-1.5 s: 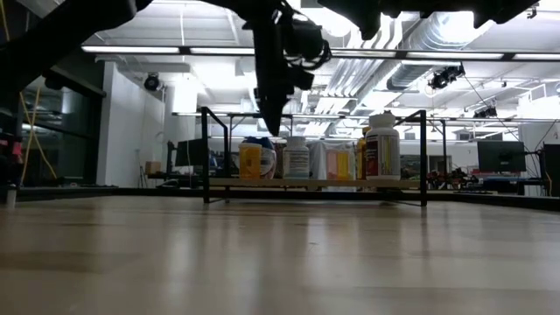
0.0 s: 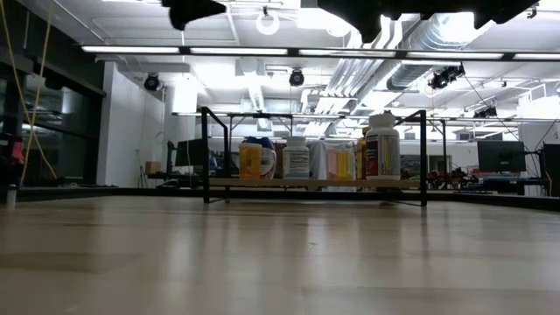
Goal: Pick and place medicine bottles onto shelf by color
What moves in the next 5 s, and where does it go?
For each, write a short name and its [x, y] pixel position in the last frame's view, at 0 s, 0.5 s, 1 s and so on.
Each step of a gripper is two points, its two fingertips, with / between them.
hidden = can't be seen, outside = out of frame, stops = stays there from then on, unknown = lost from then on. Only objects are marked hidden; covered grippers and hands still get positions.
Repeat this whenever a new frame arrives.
robot's left gripper: [229, 8]/outside outside [167, 6]/outside [167, 8]/outside [167, 8]/outside [167, 9]/outside [167, 9]/outside [168, 11]/outside [168, 13]/outside [169, 30]/[152, 2] [162, 27]/[154, 17]
robot's right gripper: outside/[319, 2] outside/[319, 3] outside/[321, 25] [392, 17]/[391, 40] [428, 8]/[418, 34] [436, 25]/[426, 48] [434, 34]/[432, 38] [432, 51]/[432, 51] [435, 54]/[435, 54] [434, 66]/[434, 66] [433, 69]/[433, 69]

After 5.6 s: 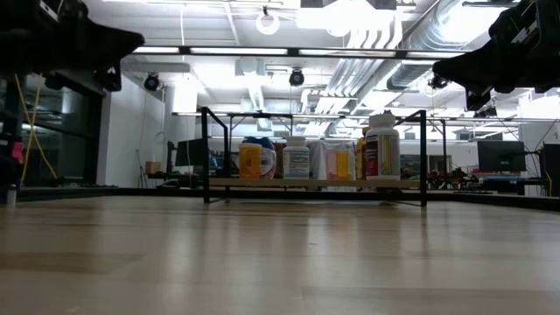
robot's left gripper: [142, 38]/[142, 38] [142, 70]/[142, 70] stops

